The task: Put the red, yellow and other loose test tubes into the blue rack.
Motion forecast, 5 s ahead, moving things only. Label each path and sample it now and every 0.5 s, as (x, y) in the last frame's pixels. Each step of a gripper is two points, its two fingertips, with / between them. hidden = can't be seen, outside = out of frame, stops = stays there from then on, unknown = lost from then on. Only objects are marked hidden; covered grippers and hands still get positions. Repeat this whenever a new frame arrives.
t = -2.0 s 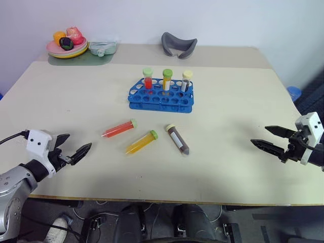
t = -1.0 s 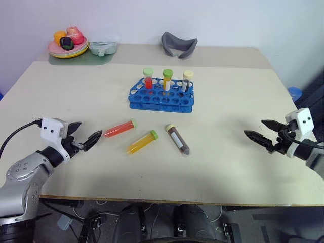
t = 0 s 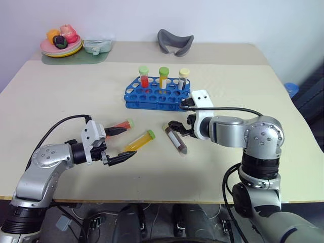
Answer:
brown test tube with cream cap: (176, 139) (176, 139) (176, 139) (176, 139) (176, 139) (176, 138) (177, 138) (175, 137) (174, 69) (183, 57) (186, 77)
left gripper: (127, 130)/(137, 151) (121, 129)/(132, 149) (127, 128)/(138, 148) (131, 129)/(141, 150) (130, 132)/(140, 153) (129, 136)/(138, 158) (128, 140)/(137, 162) (128, 138)/(137, 159) (129, 124)/(141, 144) (135, 110)/(150, 128) (134, 99)/(152, 115)
right gripper: (181, 103)/(169, 124) (181, 125)/(167, 137) (181, 132)/(166, 141) (181, 134)/(166, 143) (181, 135)/(167, 143) (180, 135)/(168, 141) (180, 135)/(169, 139) (178, 134)/(170, 139) (178, 63)/(169, 68) (189, 55)/(176, 58) (191, 74)/(179, 77)

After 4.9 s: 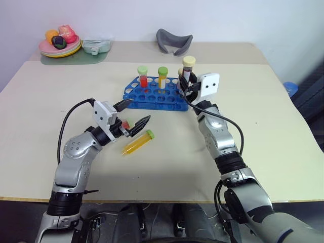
brown test tube with cream cap: (186, 75) (184, 84) (185, 85) (183, 88) (184, 91) (184, 94) (184, 95) (184, 95) (186, 95) stops
left gripper: (134, 100)/(151, 115) (137, 95)/(155, 111) (139, 97)/(157, 113) (139, 99)/(157, 115) (139, 100)/(157, 116) (134, 102)/(151, 118) (114, 107)/(130, 122) (119, 110)/(133, 126) (129, 116)/(142, 137) (133, 126)/(144, 146) (134, 130)/(143, 150)
right gripper: (191, 72)/(180, 75) (188, 82)/(177, 84) (190, 82)/(179, 84) (188, 86)/(177, 88) (189, 87)/(177, 90) (199, 73)/(178, 78) (194, 88)/(176, 108) (187, 106)/(174, 130) (186, 119)/(178, 144) (189, 129)/(184, 157) (190, 134)/(187, 163)

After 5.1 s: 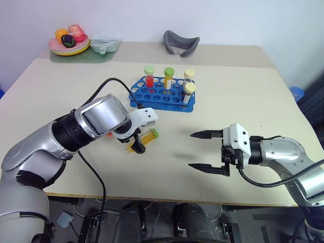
yellow test tube with green cap: (143, 141) (144, 141) (145, 141) (145, 141) (145, 140) (144, 138) (148, 123) (157, 86) (169, 69) (174, 72) (172, 85)
left gripper: (135, 131)/(143, 151) (137, 133)/(145, 153) (137, 135)/(143, 154) (137, 136)/(141, 151) (136, 138)/(140, 149) (137, 137)/(139, 146) (142, 123)/(146, 131) (153, 87)/(160, 97) (163, 75)/(174, 77) (168, 75)/(179, 79) (167, 89)/(177, 92)
right gripper: (190, 135)/(188, 165) (190, 139)/(188, 167) (191, 138)/(188, 167) (190, 137)/(187, 165) (190, 135)/(186, 163) (190, 134)/(186, 163) (192, 128)/(185, 156) (195, 113)/(184, 139) (193, 107)/(181, 130) (197, 107)/(184, 130) (199, 106)/(185, 128)

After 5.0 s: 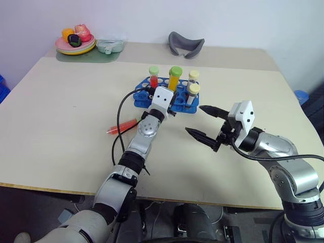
yellow test tube with green cap: (172, 85) (173, 86) (172, 87) (173, 87) (173, 88) (171, 90) (168, 94) stops
left gripper: (167, 89)/(177, 92) (168, 89)/(178, 93) (167, 90)/(178, 93) (167, 90)/(178, 93) (168, 91)/(178, 94) (163, 91)/(178, 95) (153, 91)/(176, 98) (132, 92)/(149, 106) (120, 101)/(133, 120) (118, 108)/(127, 127) (116, 116)/(122, 134)
right gripper: (199, 106)/(185, 128) (203, 111)/(188, 130) (206, 112)/(190, 131) (204, 109)/(189, 128) (204, 110)/(189, 129) (205, 112)/(189, 130) (205, 111)/(189, 130) (203, 111)/(189, 130) (201, 119)/(190, 140) (202, 123)/(191, 146) (202, 127)/(192, 151)

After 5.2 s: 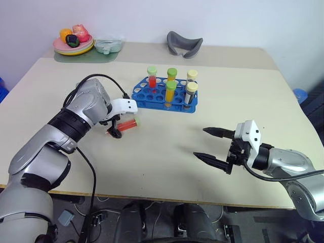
red test tube with pale green cap: (123, 127) (125, 126) (125, 126) (126, 123) (129, 91) (131, 70) (138, 71) (148, 78) (151, 82) stops
left gripper: (115, 119)/(120, 137) (118, 121)/(122, 135) (118, 123)/(122, 135) (119, 121)/(122, 130) (123, 93)/(132, 99) (126, 74)/(137, 75) (133, 75)/(145, 74) (143, 82)/(154, 82) (146, 86)/(157, 86) (147, 87)/(158, 88) (147, 88)/(158, 89)
right gripper: (202, 129)/(193, 153) (201, 129)/(191, 153) (201, 129)/(191, 152) (200, 129)/(190, 153) (198, 125)/(188, 148) (195, 117)/(183, 139) (198, 113)/(185, 133) (203, 111)/(188, 131) (204, 110)/(189, 129) stops

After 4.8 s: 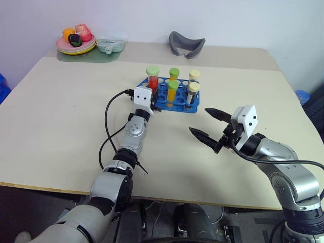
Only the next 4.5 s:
red test tube with pale green cap: (153, 84) (151, 84) (152, 84) (152, 85) (152, 85) (151, 85) (150, 85) (149, 86) (149, 91) (150, 93)
left gripper: (147, 88)/(158, 89) (146, 88)/(157, 89) (147, 88)/(157, 89) (147, 88)/(158, 90) (146, 88)/(157, 90) (146, 88)/(156, 90) (145, 89)/(156, 90) (145, 89)/(156, 90) (142, 92)/(156, 94) (137, 90)/(159, 95)

